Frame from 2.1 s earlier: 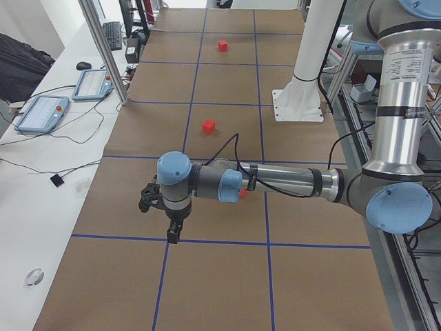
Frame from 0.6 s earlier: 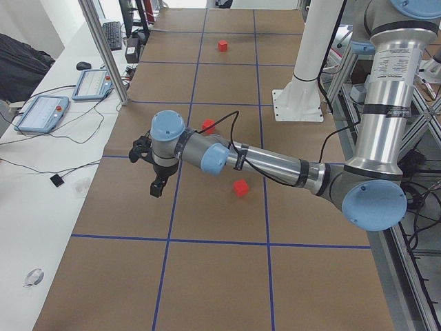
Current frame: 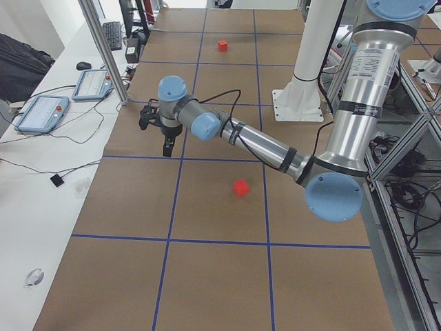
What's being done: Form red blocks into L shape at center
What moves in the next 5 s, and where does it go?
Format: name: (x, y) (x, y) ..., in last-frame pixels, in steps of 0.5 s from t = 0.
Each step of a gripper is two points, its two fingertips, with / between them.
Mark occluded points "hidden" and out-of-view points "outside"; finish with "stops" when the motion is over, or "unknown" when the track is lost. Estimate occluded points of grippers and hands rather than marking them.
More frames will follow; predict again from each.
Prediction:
red block: hidden (208, 126) (208, 126) (208, 126) (208, 126) (209, 127) (209, 126) (208, 118) (203, 110) (197, 102) (194, 98)
robot's left gripper: (177, 144)/(180, 126) (201, 126)/(203, 112) (206, 122)/(213, 111) (203, 122)/(210, 111) (202, 127)/(209, 116) (202, 130)/(209, 119) (204, 131)/(211, 121) (205, 123)/(209, 117) (199, 105)/(202, 99) (193, 99)/(194, 93) (192, 100)/(193, 94)

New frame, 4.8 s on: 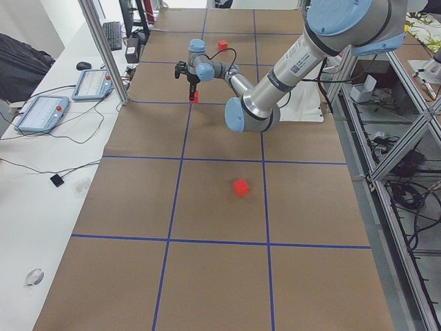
robot's left gripper: (192, 100)/(193, 94) (192, 101)/(193, 95) (192, 103)/(193, 96) (192, 104)/(193, 97) (193, 103)/(194, 97) (192, 103)/(194, 92) (184, 98)/(186, 87) (176, 95)/(177, 83) (172, 114)/(173, 100) (170, 128)/(173, 114) (170, 129)/(172, 115)
robot's right gripper: (218, 8)/(219, 4) (218, 8)/(219, 4) (218, 8)/(219, 4) (218, 8)/(219, 4) (218, 8)/(219, 4) (216, 8)/(217, 4) (210, 8)/(211, 5) (212, 22)/(210, 18) (217, 34)/(214, 28) (223, 38)/(218, 32) (227, 45)/(222, 40)

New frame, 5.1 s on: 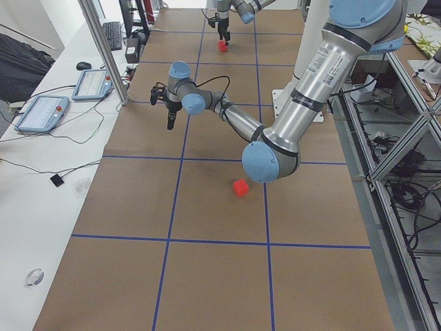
red block: (223, 46) (220, 46) (218, 46) (216, 52) (215, 67) (214, 82) (212, 89) (210, 95) (209, 100) stops
robot's left gripper: (170, 129)/(172, 115) (169, 130)/(172, 116) (170, 131)/(172, 117) (170, 135)/(172, 121) (171, 142)/(173, 128) (171, 148)/(173, 134) (170, 149)/(172, 135) (169, 145)/(170, 131) (169, 144)/(170, 130) (168, 145)/(169, 131) (167, 147)/(168, 133)
robot's right gripper: (227, 46)/(222, 41) (228, 48)/(224, 43) (227, 48)/(224, 45) (218, 50)/(216, 47) (217, 69)/(215, 65) (218, 87)/(217, 83) (217, 99)/(217, 94) (215, 102)/(215, 97) (213, 104)/(213, 98) stops

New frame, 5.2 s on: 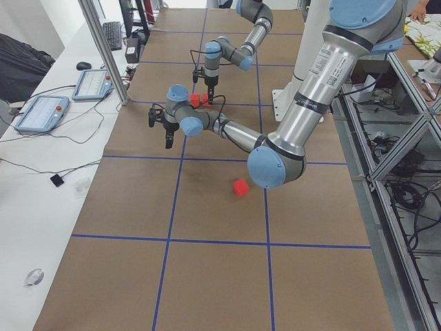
robot's left gripper: (167, 148)/(168, 133) (167, 148)/(168, 134) (167, 148)/(168, 134) (167, 148)/(168, 134) (167, 148)/(168, 133) (167, 148)/(168, 133) (167, 148)/(168, 133) (167, 148)/(168, 133) (168, 145)/(170, 130) (189, 153)/(189, 137) (211, 178)/(208, 161)
robot's right gripper: (210, 104)/(211, 99) (209, 104)/(210, 99) (208, 104)/(209, 98) (208, 104)/(208, 98) (207, 103)/(208, 98) (207, 103)/(207, 97) (206, 103)/(206, 97) (206, 104)/(206, 95) (201, 100)/(202, 91) (194, 86)/(196, 79) (190, 76)/(192, 69)

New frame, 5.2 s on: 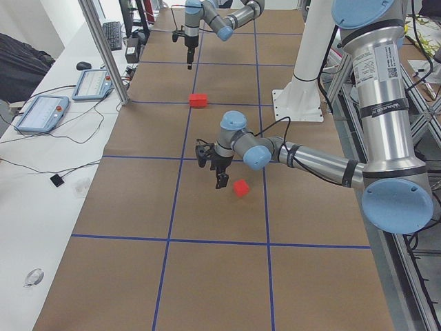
red block: (240, 188) (240, 188) (240, 188) (240, 188) (240, 188) (239, 185) (236, 180) (228, 168) (206, 139) (189, 118) (186, 112)
robot's left gripper: (217, 187)/(212, 170) (229, 190)/(220, 174) (239, 193)/(230, 178) (241, 195)/(232, 180) (245, 194)/(236, 180) (245, 195)/(236, 181) (243, 192)/(238, 183) (231, 174)/(225, 166) (209, 139)/(201, 135) (194, 121)/(185, 119) (185, 113)/(176, 112)
robot's right gripper: (190, 70)/(192, 63) (192, 64)/(193, 58) (192, 64)/(193, 58) (192, 64)/(193, 58) (192, 64)/(193, 58) (192, 64)/(194, 58) (193, 65)/(194, 58) (193, 65)/(194, 58) (193, 65)/(194, 58) (192, 62)/(193, 54) (194, 58)/(194, 51)

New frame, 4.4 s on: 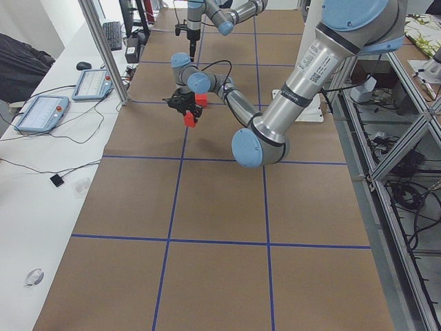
red block: (190, 119) (187, 113) (183, 107) (186, 105) (188, 104) (191, 104) stops
robot's left gripper: (198, 125)/(189, 122) (186, 115)/(177, 114) (188, 110)/(179, 111) (192, 107)/(183, 108) (193, 105)/(184, 106) (195, 106)/(186, 106) (198, 106)/(189, 107) (198, 106)/(189, 106) (201, 105)/(187, 105) stops

